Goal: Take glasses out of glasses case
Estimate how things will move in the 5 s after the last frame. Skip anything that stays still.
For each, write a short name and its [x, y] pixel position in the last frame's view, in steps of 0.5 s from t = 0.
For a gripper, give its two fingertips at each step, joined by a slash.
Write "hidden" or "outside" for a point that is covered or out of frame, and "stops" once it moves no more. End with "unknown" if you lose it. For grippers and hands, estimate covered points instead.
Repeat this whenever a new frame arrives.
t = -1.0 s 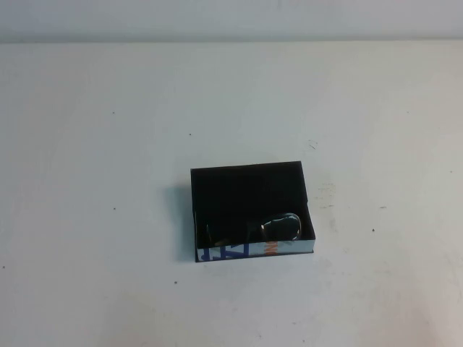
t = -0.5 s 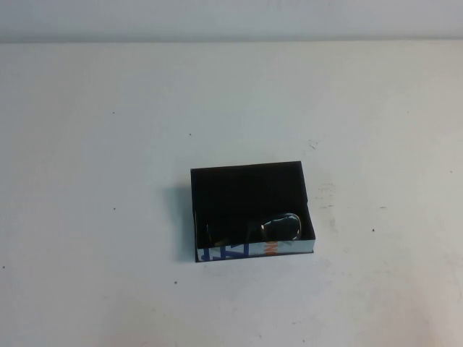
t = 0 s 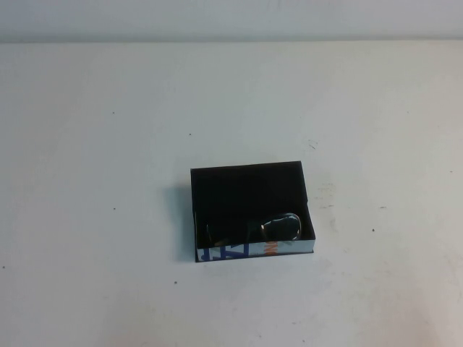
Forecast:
black-framed glasses: [254, 231] [254, 231] [254, 231] [255, 238] [255, 240] [255, 240] [255, 240] [255, 238] [261, 201] [305, 156] [396, 226]
open black glasses case: [252, 211] [252, 211] [252, 211] [254, 218] [254, 220] [254, 220] [254, 220] [253, 219] [253, 213] [254, 206] [254, 207]
robot's right gripper: outside outside outside [376, 163]/[376, 163] [251, 204]/[251, 201] [250, 228]/[247, 204] [260, 231]/[258, 213] [256, 238]/[255, 216] [256, 230]/[256, 225] [300, 140]/[304, 137] [407, 237]/[413, 238]

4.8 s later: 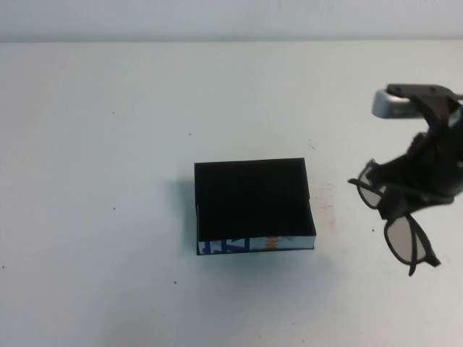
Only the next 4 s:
black-framed glasses: [394, 217] [398, 240] [396, 248] [396, 241] stops
robot's right gripper: [391, 219]/[397, 219] [402, 239]/[408, 240] [393, 234]/[418, 238] outside outside outside outside stops

